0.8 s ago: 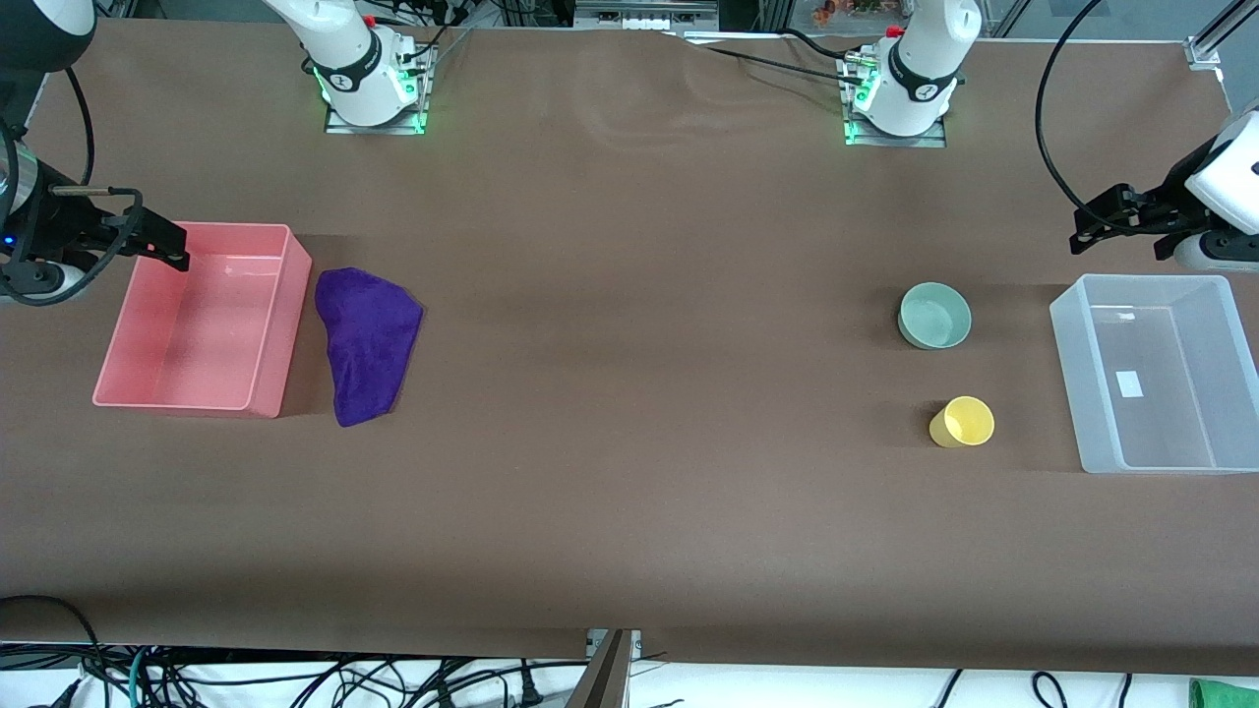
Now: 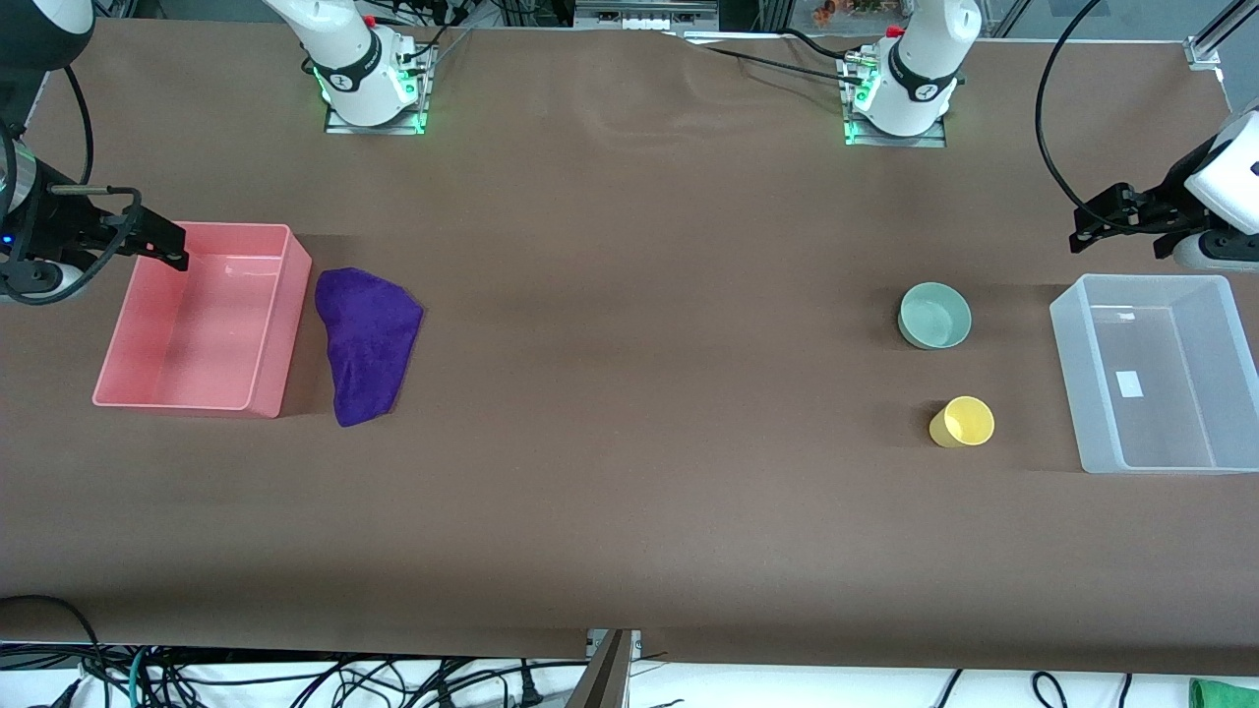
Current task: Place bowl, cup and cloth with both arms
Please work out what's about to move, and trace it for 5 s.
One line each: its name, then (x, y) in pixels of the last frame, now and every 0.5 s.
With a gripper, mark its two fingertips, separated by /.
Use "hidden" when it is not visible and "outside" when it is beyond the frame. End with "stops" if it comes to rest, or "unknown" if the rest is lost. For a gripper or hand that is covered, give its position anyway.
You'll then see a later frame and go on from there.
purple cloth: (366, 340) (366, 340) (366, 340) (366, 340) (366, 340) (366, 340) (366, 340) (367, 343) (368, 346) (359, 348) (299, 348)
green bowl: (934, 315) (934, 315) (934, 315) (934, 315) (934, 315) (925, 315) (947, 313) (1053, 301) (1125, 329) (1164, 367) (1144, 379)
robot's left gripper: (1075, 245)/(1152, 249) (1060, 233)/(1134, 238) (1029, 242)/(1094, 245) (987, 281)/(1040, 280) (954, 316)/(1002, 316) (936, 317)/(957, 318) (956, 319)/(958, 319) (1076, 305)/(1077, 305) (1223, 323)/(1225, 324) (1183, 383)/(1185, 383) (1194, 385)/(1231, 398)
robot's right gripper: (98, 267)/(181, 263) (105, 264)/(188, 259) (119, 263)/(200, 258) (156, 266)/(230, 260) (238, 303)/(302, 296) (309, 312)/(364, 307) (345, 324)/(395, 318) (356, 335)/(404, 329) (370, 335)/(390, 333) (369, 336)/(376, 335) (295, 332)/(302, 331)

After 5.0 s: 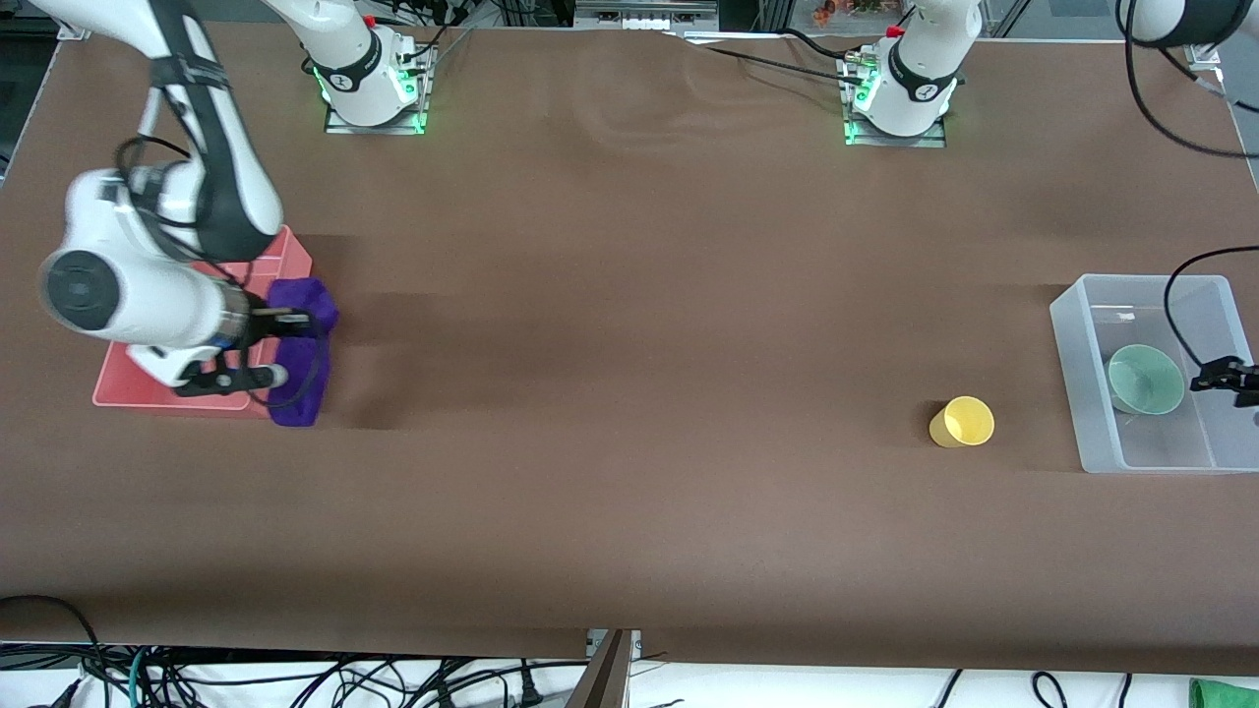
purple cloth: (297, 348) (202, 319) (196, 309) (215, 318) (228, 324) stops
yellow cup: (962, 421) (962, 421) (962, 421) (964, 422) (988, 417) (1084, 388) (1185, 360) (1186, 368) (1159, 380) stops
robot's left gripper: (1195, 385)/(1234, 399) (1083, 385)/(1146, 401) (986, 409)/(1034, 417) (968, 418)/(989, 421) (999, 425)/(1000, 425) (1119, 384)/(1120, 384) (1234, 357)/(1236, 357) (1211, 372)/(1213, 373) (1197, 372)/(1231, 380) (1184, 346)/(1251, 359) (1108, 320)/(1182, 318)
robot's right gripper: (291, 331)/(298, 331) (183, 303)/(192, 301) (187, 296)/(194, 295) (211, 302)/(220, 300) (161, 310)/(211, 304) (114, 298)/(183, 282) (116, 274)/(195, 259) (66, 261)/(154, 247) stops

